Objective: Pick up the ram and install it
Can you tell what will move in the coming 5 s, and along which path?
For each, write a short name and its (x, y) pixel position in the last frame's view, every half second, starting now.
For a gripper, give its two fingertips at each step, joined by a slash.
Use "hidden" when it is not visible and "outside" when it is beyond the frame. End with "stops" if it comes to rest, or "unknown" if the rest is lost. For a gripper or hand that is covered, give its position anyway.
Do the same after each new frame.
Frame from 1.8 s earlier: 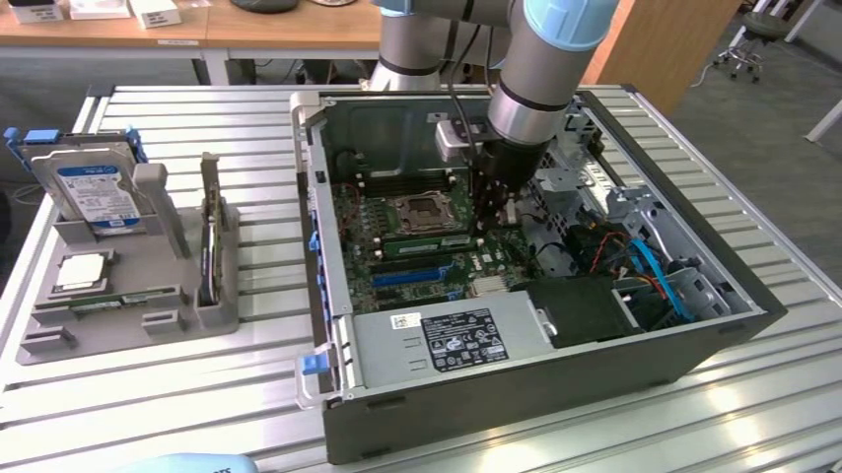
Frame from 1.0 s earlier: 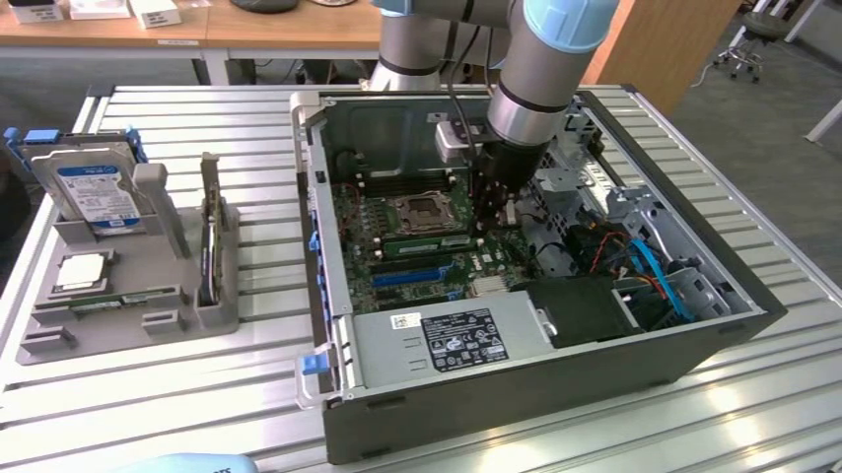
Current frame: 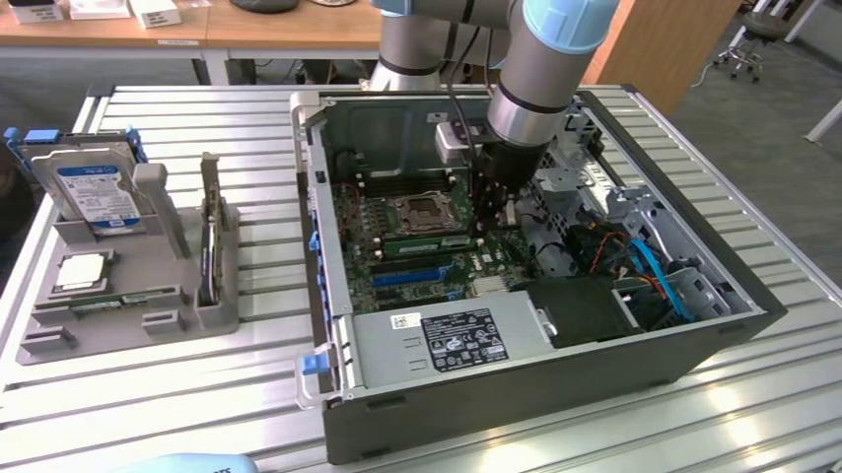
gripper: (475, 236)/(475, 236) (475, 236)/(475, 236) (475, 236)/(475, 236) (475, 237)/(475, 237) (475, 235)/(475, 235) (477, 231)/(477, 231) (477, 229)/(478, 229) (477, 229)/(477, 229) (468, 230)/(468, 230) (458, 231)/(458, 231) (449, 232)/(449, 232)

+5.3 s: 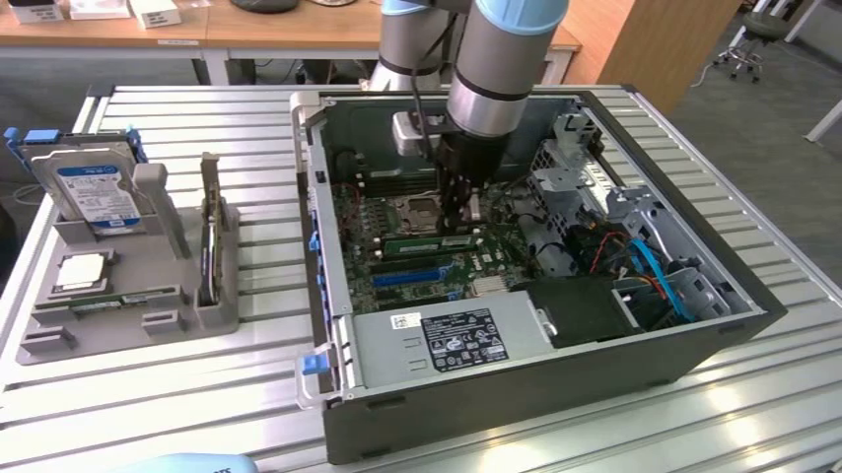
gripper: (444, 232)/(444, 232) (439, 233)/(439, 233) (436, 233)/(436, 233) (431, 233)/(431, 234) (425, 234)/(425, 234) (419, 235)/(419, 235) stops

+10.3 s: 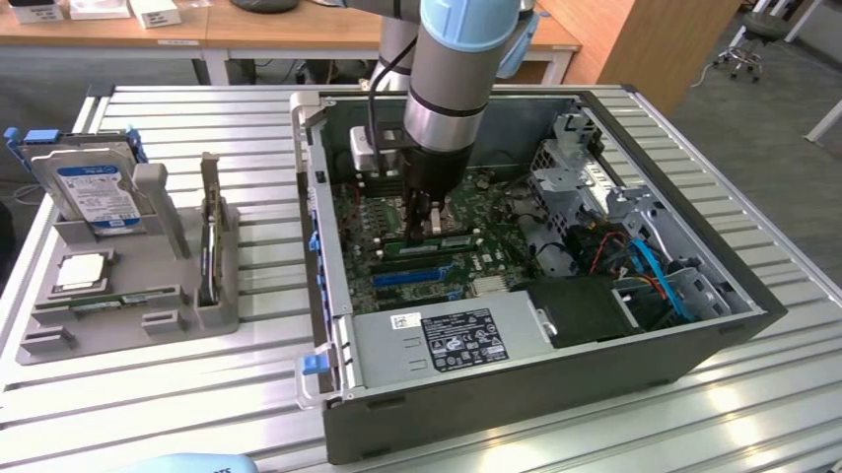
gripper: (412, 244)/(412, 244) (412, 244)/(412, 244) (412, 245)/(412, 245) (412, 245)/(412, 245) (412, 243)/(412, 243) (413, 239)/(413, 239) (414, 234)/(414, 235) (415, 230)/(415, 230) stops

